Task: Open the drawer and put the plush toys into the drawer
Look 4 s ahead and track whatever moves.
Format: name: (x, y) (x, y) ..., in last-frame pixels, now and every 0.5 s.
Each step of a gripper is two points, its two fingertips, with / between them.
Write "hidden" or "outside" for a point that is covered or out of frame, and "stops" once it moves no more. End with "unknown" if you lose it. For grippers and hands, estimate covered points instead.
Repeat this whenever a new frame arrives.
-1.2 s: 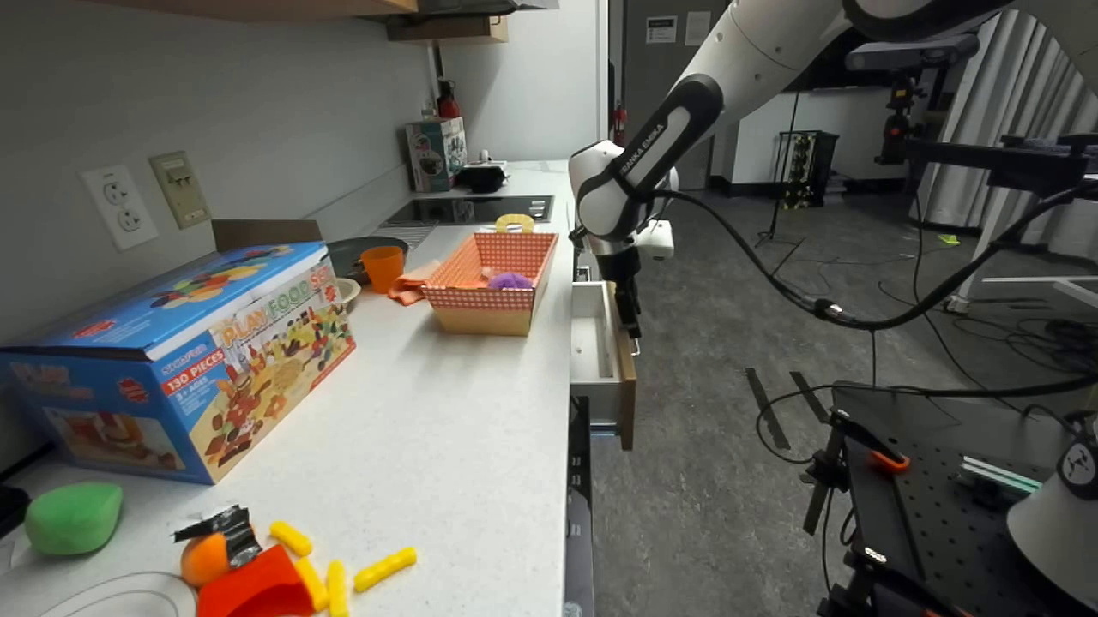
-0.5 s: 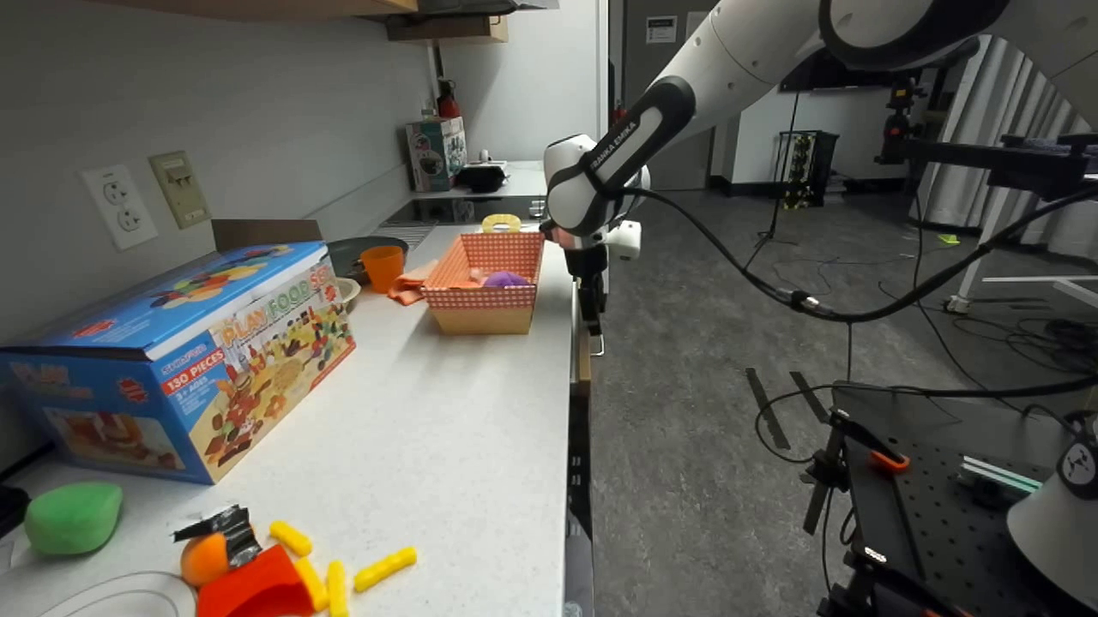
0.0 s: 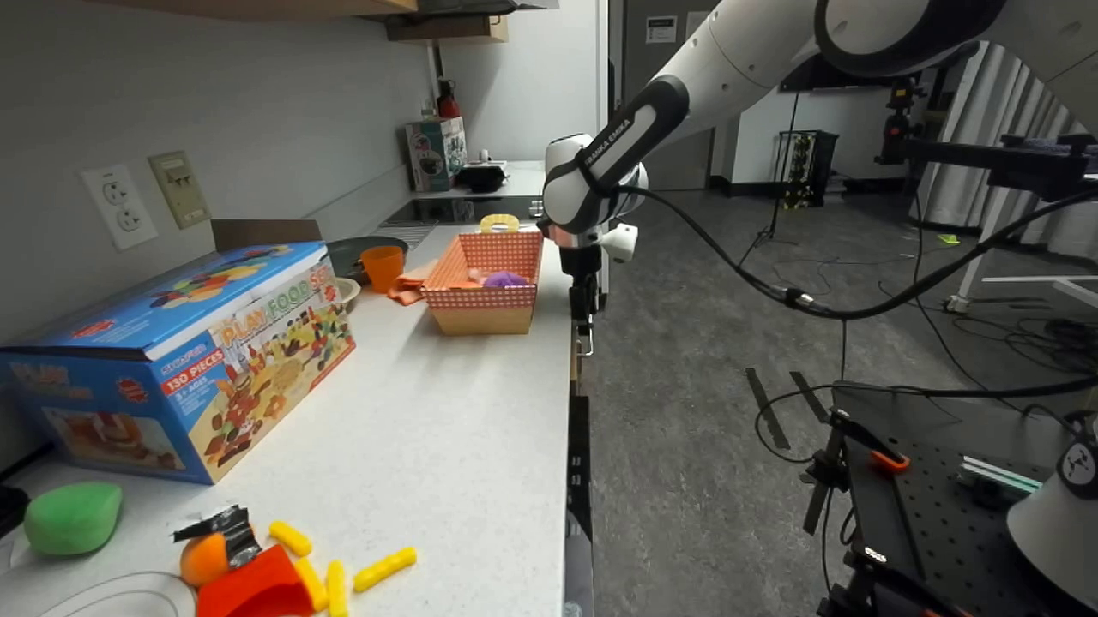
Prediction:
gripper: (592, 312)/(586, 333) (589, 299)/(583, 320) (596, 251)/(593, 276) (606, 206)/(603, 235) (625, 199)/(622, 228) stops

